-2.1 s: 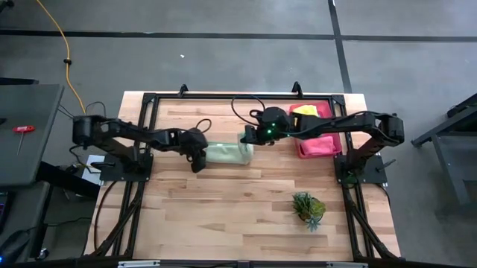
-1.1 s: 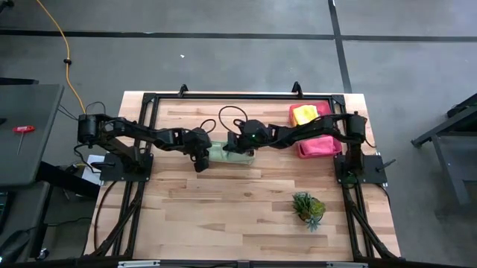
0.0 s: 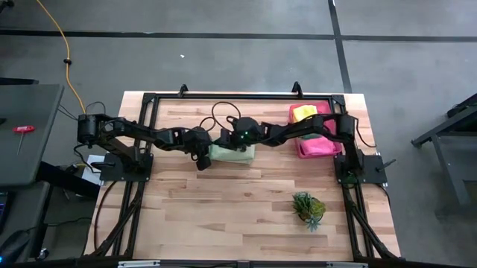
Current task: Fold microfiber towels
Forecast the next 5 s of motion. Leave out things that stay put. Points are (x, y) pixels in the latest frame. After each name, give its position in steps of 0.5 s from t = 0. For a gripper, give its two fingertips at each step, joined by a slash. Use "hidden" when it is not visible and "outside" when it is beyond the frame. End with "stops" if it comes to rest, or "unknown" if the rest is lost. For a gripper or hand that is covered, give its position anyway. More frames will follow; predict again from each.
robot's left gripper: (211, 151)/(211, 151) (206, 146)/(206, 146) (207, 140)/(207, 140) (223, 154)/(223, 154) (222, 158)/(222, 158) (226, 148)/(226, 148) (224, 143)/(224, 143) (226, 151)/(226, 151) (232, 161)/(232, 161) stops
robot's right gripper: (213, 143)/(218, 145) (235, 138)/(243, 137) (241, 143)/(247, 140) (245, 143)/(245, 142) (247, 139)/(247, 139) (247, 162)/(247, 162) (257, 146)/(257, 146) (243, 150)/(247, 148) (236, 155)/(244, 151) (234, 154)/(242, 152) (240, 151)/(249, 148)

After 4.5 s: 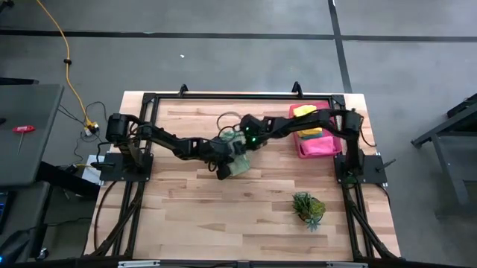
light green towel: (235, 153) (235, 153) (235, 153) (235, 153) (239, 147) (263, 133) (308, 115) (322, 118) (332, 120) (321, 123) (304, 125)
pink plastic bin: (315, 130) (315, 130) (315, 130) (315, 130) (315, 130) (315, 130) (315, 130) (315, 130) (315, 130) (314, 130) (305, 132)
yellow towel: (307, 121) (307, 121) (307, 121) (307, 121) (307, 121) (307, 121) (307, 121) (307, 121) (307, 121) (304, 121) (291, 124)
blue towel: (312, 136) (312, 136) (312, 136) (312, 136) (312, 136) (312, 136) (312, 136) (312, 136) (312, 136) (310, 136) (300, 137)
robot's left gripper: (232, 162)/(232, 162) (232, 162)/(232, 162) (232, 162)/(232, 162) (232, 162)/(232, 162) (232, 162)/(232, 162) (225, 141)/(225, 141) (222, 131)/(222, 131) (222, 132)/(222, 132) stops
robot's right gripper: (234, 154)/(242, 152) (240, 151)/(249, 148) (234, 153)/(243, 151) (230, 158)/(239, 156) (236, 156)/(237, 156) (259, 131)/(259, 130) (313, 111)/(313, 111) (328, 109)/(328, 109) (332, 117)/(332, 117) (315, 119)/(315, 119) (300, 123)/(300, 123)

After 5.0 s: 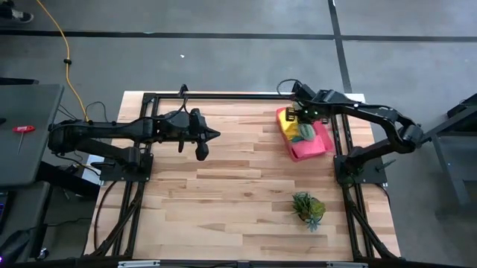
light green towel: (304, 125) (296, 124) (304, 136) (295, 129) (287, 123) (285, 125) (288, 132) (287, 135) stops
pink plastic bin: (305, 132) (288, 132) (291, 135) (285, 138) (279, 142) (277, 143) stops
yellow towel: (291, 124) (276, 125) (279, 127) (274, 129) (269, 131) (267, 132) stops
pink towel: (309, 147) (295, 147) (297, 152) (287, 156) (278, 160) (274, 162) stops
blue towel: (300, 137) (287, 138) (289, 141) (282, 145) (275, 148) (272, 149) stops
robot's right gripper: (300, 123)/(300, 123) (294, 122)/(294, 122) (310, 137)/(310, 137) (291, 148)/(291, 148) (282, 122)/(282, 122) (288, 121)/(288, 121) (291, 129)/(291, 129) (287, 128)/(287, 128) (285, 135)/(285, 135) stops

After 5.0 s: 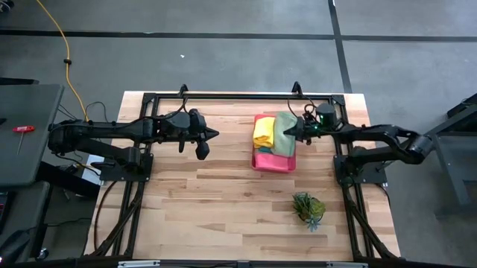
robot's left gripper: (219, 133)/(219, 133) (219, 133)/(219, 133) (219, 133)/(219, 133) (219, 134)/(219, 134) (219, 134)/(219, 134) (219, 134)/(219, 134) (219, 133)/(219, 133) (205, 116)/(205, 116) (200, 120)/(200, 120) (190, 133)/(190, 133) (182, 142)/(182, 142)
robot's right gripper: (283, 133)/(285, 137) (288, 127)/(292, 128) (293, 116)/(297, 114) (295, 122)/(296, 121) (286, 128)/(286, 128) (286, 129)/(286, 129) (275, 114)/(275, 114) (259, 117)/(259, 117) (264, 123)/(264, 123) stops

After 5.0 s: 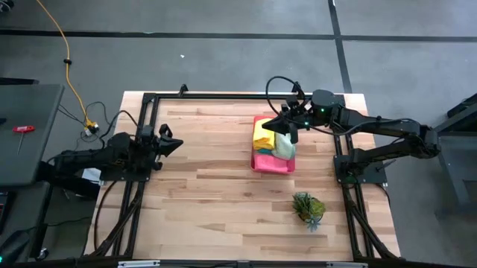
robot's right gripper: (262, 126)/(262, 126) (272, 129)/(272, 129) (300, 141)/(300, 141) (310, 150)/(310, 150) (303, 151)/(303, 151) (298, 151)/(298, 151) stops

